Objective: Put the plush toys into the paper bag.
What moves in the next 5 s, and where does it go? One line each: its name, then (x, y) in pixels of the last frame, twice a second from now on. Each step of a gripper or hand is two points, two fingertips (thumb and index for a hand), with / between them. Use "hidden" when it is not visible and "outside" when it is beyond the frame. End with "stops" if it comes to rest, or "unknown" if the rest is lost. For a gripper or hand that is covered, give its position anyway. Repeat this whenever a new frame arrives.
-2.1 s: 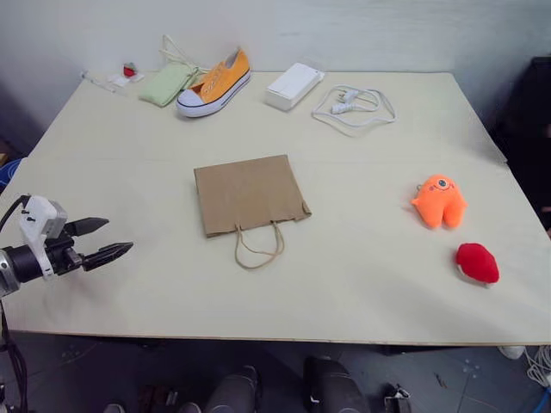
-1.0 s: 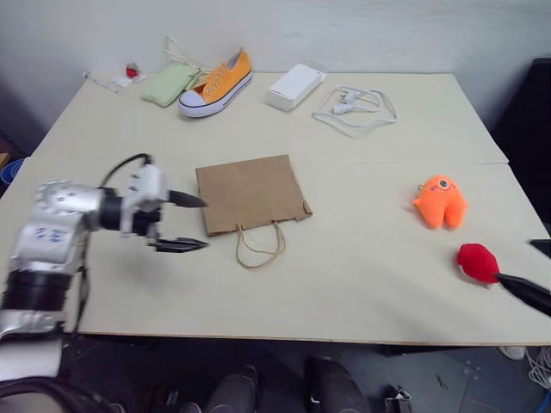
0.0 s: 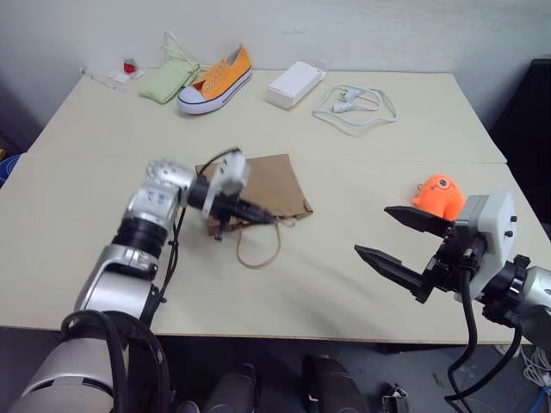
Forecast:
brown paper bag: (252, 194) (274, 209) (258, 215) (251, 225) (242, 235) (244, 238) (257, 237) (269, 236) (285, 238) (283, 234) (281, 219)
orange monster plush toy: (439, 201) (439, 200) (439, 199) (437, 198) (436, 197) (434, 196) (432, 195) (430, 194) (432, 195) (429, 194) (426, 194)
red plush toy: hidden hidden (477, 261) (475, 260) (473, 258) (472, 257) (470, 256) (469, 255) (470, 256) (467, 254) (465, 252)
left gripper: (276, 219)/(275, 222) (314, 166)/(313, 169) (326, 169)/(325, 173) (322, 178)/(321, 181) (317, 180)/(316, 183) (310, 182)/(309, 186) (327, 183)/(326, 187) (344, 183)/(343, 188) (358, 194)/(356, 199) (366, 197)/(364, 202) (372, 160)/(371, 165)
right gripper: (354, 246)/(384, 209) (323, 227)/(337, 210) (300, 223)/(302, 220) (296, 220)/(298, 217) (286, 221)/(288, 218) (288, 208)/(289, 206) (285, 229)/(287, 226) (282, 250)/(284, 246) (274, 252)/(276, 249) (268, 237)/(270, 234) (264, 219)/(266, 216)

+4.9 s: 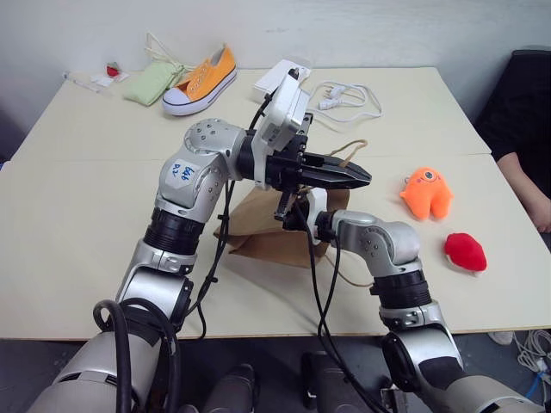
brown paper bag: (281, 222) (282, 208) (288, 222) (290, 221) (292, 219) (272, 222) (273, 219) (286, 220) (290, 222) (288, 222) (282, 222)
orange monster plush toy: (426, 194) (426, 194) (428, 194) (430, 194) (432, 193) (334, 197) (290, 216) (310, 228) (303, 232) (301, 232) (295, 232)
red plush toy: (465, 252) (465, 252) (467, 253) (469, 255) (470, 256) hidden (471, 256) (473, 257) (476, 261) (465, 255) (364, 207)
left gripper: (372, 177)/(370, 182) (374, 92)/(373, 97) (353, 157)/(352, 160) (352, 159)/(351, 162) (351, 160)/(350, 163) (353, 158)/(352, 163) (359, 158)/(358, 163) (346, 156)/(345, 159) (337, 158)/(336, 163) (334, 156)/(333, 160) (331, 154)/(331, 158)
right gripper: (260, 220)/(262, 217) (280, 215)/(282, 211) (301, 226)/(304, 224) (364, 207)/(378, 201) (415, 189)/(433, 182) (322, 193)/(336, 185) (280, 217)/(286, 207) (297, 224)/(315, 205) (458, 237)/(476, 234) (443, 262)/(468, 250) (351, 219)/(366, 213)

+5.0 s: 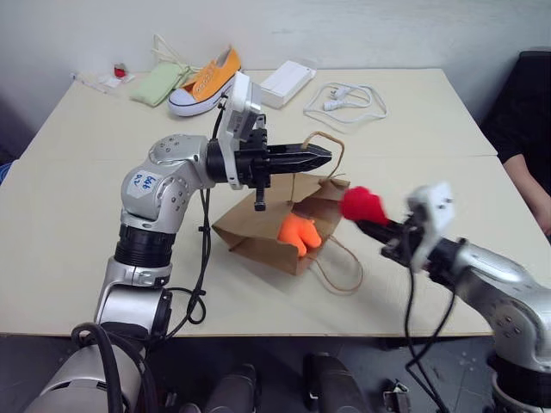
brown paper bag: (282, 222) (278, 220) (273, 217) (268, 215) (268, 215) (267, 215) (266, 214) (262, 213) (257, 213) (260, 214) (262, 213)
orange monster plush toy: (295, 232) (293, 229) (290, 225) (287, 222) (286, 222) (286, 221) (285, 221) (284, 219) (279, 213) stops
red plush toy: (364, 207) (329, 207) (321, 203) (319, 201) (331, 207) (330, 205) (321, 200) (295, 198) hidden hidden hidden
left gripper: (331, 154)/(331, 158) (327, 152)/(327, 156) (321, 149)/(320, 154) (316, 147)/(315, 151) (317, 146)/(317, 151) (318, 146)/(318, 150) (320, 145)/(319, 149) (322, 145)/(321, 149) (326, 150)/(325, 154) (321, 148)/(320, 152) (312, 142)/(312, 145)
right gripper: (351, 219)/(366, 213) (329, 234)/(347, 228) (334, 249)/(356, 244) (333, 254)/(343, 252) (337, 237)/(352, 232) (340, 208)/(365, 200) (316, 197)/(332, 190) (282, 194)/(294, 185) (272, 194)/(281, 184) (293, 212)/(304, 198) (335, 235)/(359, 231)
human hand: outside outside outside (549, 225)/(546, 234) (549, 225)/(546, 234) (549, 225)/(546, 234) (549, 224)/(545, 234) (549, 221)/(542, 231) (548, 213)/(536, 225) (549, 214)/(537, 226) (549, 218)/(541, 229)

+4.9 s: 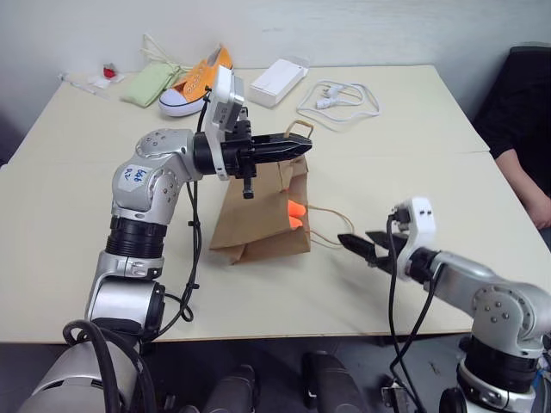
brown paper bag: (263, 213) (261, 213) (281, 209) (317, 187) (316, 189) (320, 190) (317, 187) (323, 189) (329, 192) (335, 205) (337, 212)
orange monster plush toy: (282, 213) (281, 213) (298, 210) (320, 189) (315, 194) (321, 195) (314, 191) (316, 196) (317, 201) hidden hidden
red plush toy: hidden (277, 191) (291, 191) (313, 179) (311, 182) (316, 183) (313, 178) hidden hidden hidden hidden
left gripper: (313, 142)/(312, 145) (312, 141)/(311, 145) (308, 135)/(307, 139) (301, 105)/(303, 114) (275, 132)/(282, 165) (275, 179)/(289, 213) (288, 184)/(304, 219) (290, 188)/(299, 208) (292, 192)/(295, 197) (292, 203)/(295, 207) (285, 204)/(288, 219)
right gripper: (337, 236)/(365, 232) (327, 230)/(333, 228) (349, 203)/(351, 201) (374, 148)/(380, 141) (352, 191)/(375, 169) (350, 225)/(359, 213) (307, 218)/(310, 215) (326, 221)/(329, 219) (345, 225)/(348, 222) (401, 259)/(425, 234) (428, 273)/(463, 234)

